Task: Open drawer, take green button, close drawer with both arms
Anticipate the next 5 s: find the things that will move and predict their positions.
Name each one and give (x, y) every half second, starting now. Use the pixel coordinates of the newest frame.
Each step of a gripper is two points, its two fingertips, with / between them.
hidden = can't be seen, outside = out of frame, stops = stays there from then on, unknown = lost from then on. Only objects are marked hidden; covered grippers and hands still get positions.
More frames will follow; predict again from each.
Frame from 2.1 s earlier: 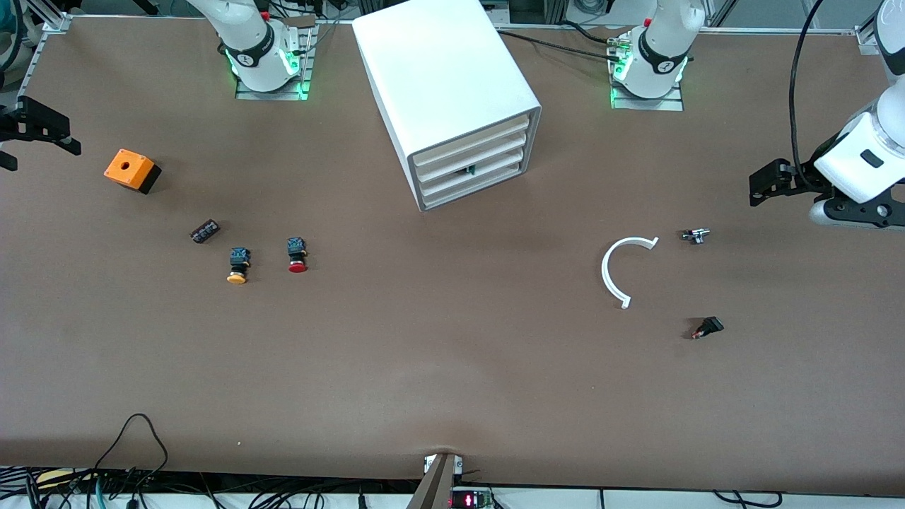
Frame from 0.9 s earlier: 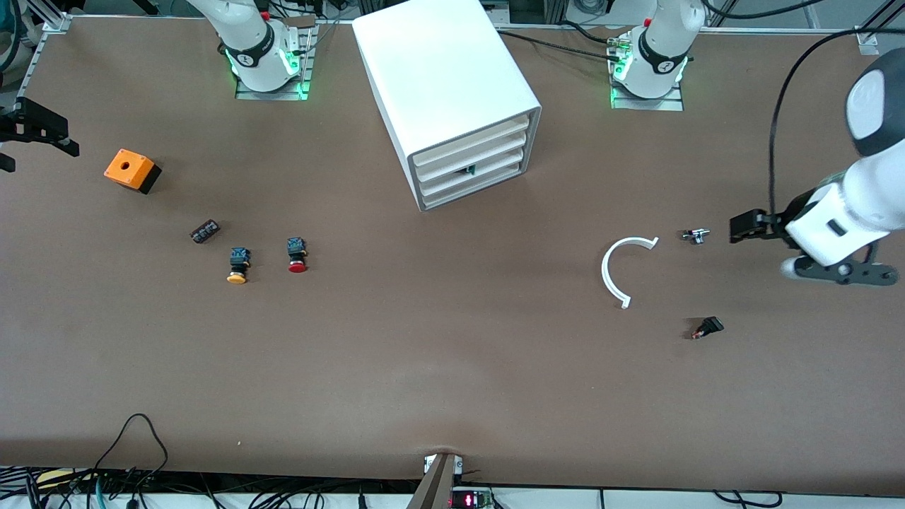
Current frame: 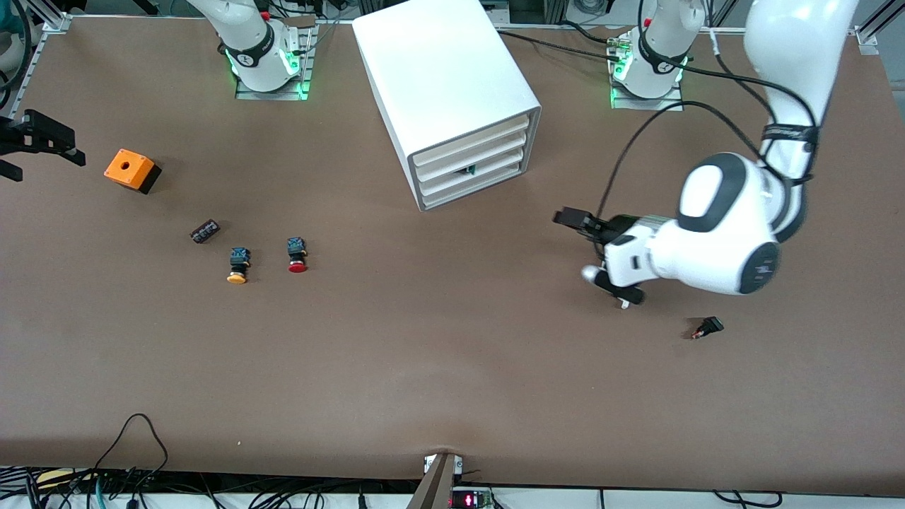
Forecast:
green button: (465, 171) (465, 171) (465, 171) (465, 171) (465, 171) (465, 171) (465, 171) (465, 171) (467, 177) (469, 185) (472, 193)
robot's left gripper: (554, 216)/(585, 234) (528, 206)/(550, 226) (497, 185)/(508, 207) (500, 183)/(502, 205) (499, 183)/(496, 205) (493, 176)/(490, 190) (494, 172)/(491, 185) (486, 169)/(485, 180) (483, 170)/(483, 173) (487, 180)/(487, 183) (494, 198)/(494, 200)
robot's right gripper: (24, 176)/(82, 162) (67, 215)/(121, 196) (138, 246)/(185, 224) (175, 256)/(220, 231) (180, 261)/(224, 236) (200, 265)/(244, 237) (207, 270)/(251, 241) (221, 278)/(262, 246) (265, 277)/(302, 243) stops

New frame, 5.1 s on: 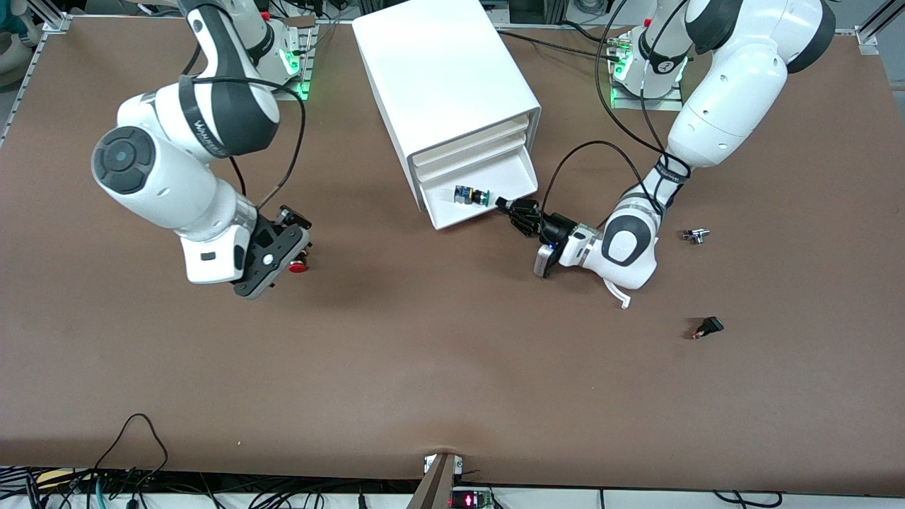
robot's left gripper: (496, 201)/(496, 204) (502, 214)/(503, 217) (509, 220)/(510, 231) (531, 224)/(533, 245) (547, 219)/(557, 242) (595, 216)/(617, 245) (651, 215)/(682, 246) (697, 187)/(748, 209) (733, 212)/(788, 220) (733, 192)/(790, 198) (739, 177)/(795, 178)
robot's right gripper: (269, 282)/(304, 246) (315, 273)/(345, 235) (360, 272)/(384, 234) (400, 262)/(417, 223) (431, 262)/(445, 224) (452, 246)/(461, 209) (463, 236)/(470, 199) stops

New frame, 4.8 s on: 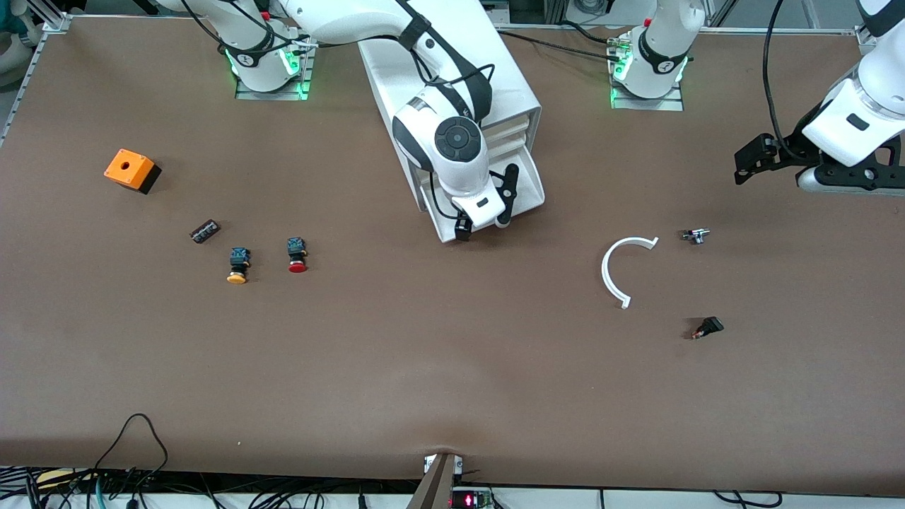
robot's right gripper: (465, 233)/(473, 197) (466, 233)/(473, 197) (463, 234)/(471, 200) (466, 232)/(472, 204) (466, 231)/(472, 206) (465, 230)/(469, 214) (465, 230)/(468, 215) (465, 229)/(468, 217) (463, 227)/(466, 214) (469, 222)/(472, 209) (471, 224)/(474, 210)

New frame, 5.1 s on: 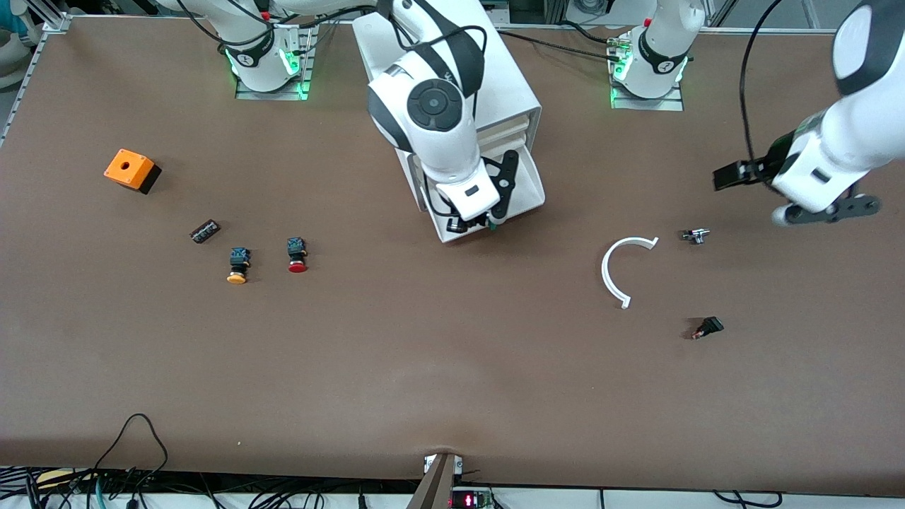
white drawer: (482, 195) (482, 195) (482, 195) (482, 195) (482, 195) (478, 188) (473, 180) (468, 173) stops
green button: (481, 221) (453, 240) (390, 277) (331, 298) (278, 312) (265, 312) (266, 307) stops
robot's left gripper: (718, 184)/(768, 177) (655, 233)/(697, 222) (586, 260)/(623, 242) (533, 265)/(568, 249) (506, 265)/(540, 250) (477, 239)/(510, 225) (467, 216)/(499, 199) (460, 198)/(492, 182) (459, 193)/(491, 178) (461, 195)/(494, 179) (483, 213)/(520, 198)
robot's right gripper: (466, 225)/(470, 211) (439, 244)/(444, 230) (373, 282)/(382, 268) (301, 307)/(313, 295) (257, 312)/(270, 301) (242, 306)/(256, 300) (253, 303)/(266, 298) (255, 299)/(268, 295) (256, 295)/(269, 292) (239, 297)/(275, 286) (202, 275)/(246, 259)

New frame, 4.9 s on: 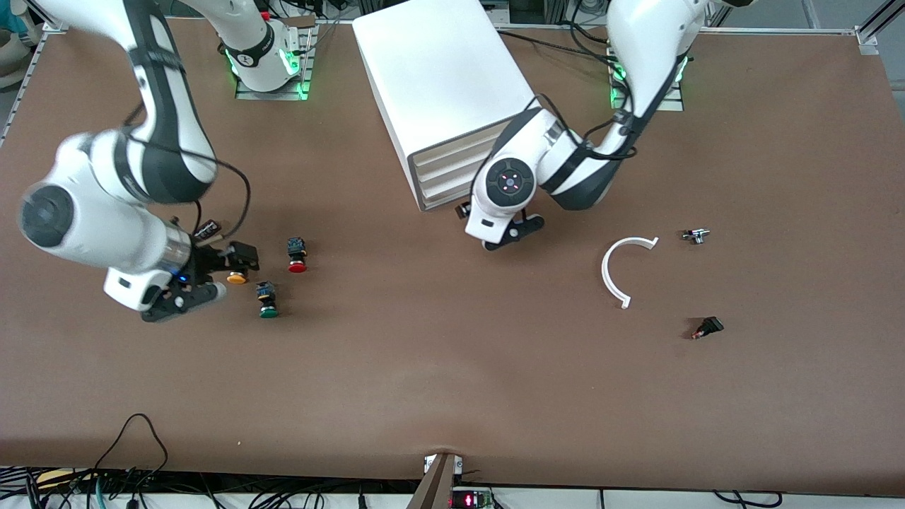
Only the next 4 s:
robot's left gripper: (471, 208)/(506, 192) (527, 224)/(569, 216) (601, 232)/(650, 241) (671, 212)/(725, 224) (724, 174)/(782, 180) (719, 176)/(776, 182) (724, 177)/(781, 183) (724, 175)/(782, 180) (722, 186)/(780, 192)
robot's right gripper: (211, 281)/(253, 266) (141, 253)/(189, 238) (23, 208)/(84, 191) (4, 202)/(69, 181) outside/(47, 170) outside/(59, 168) outside/(43, 157) outside/(51, 158) (1, 177)/(63, 165)

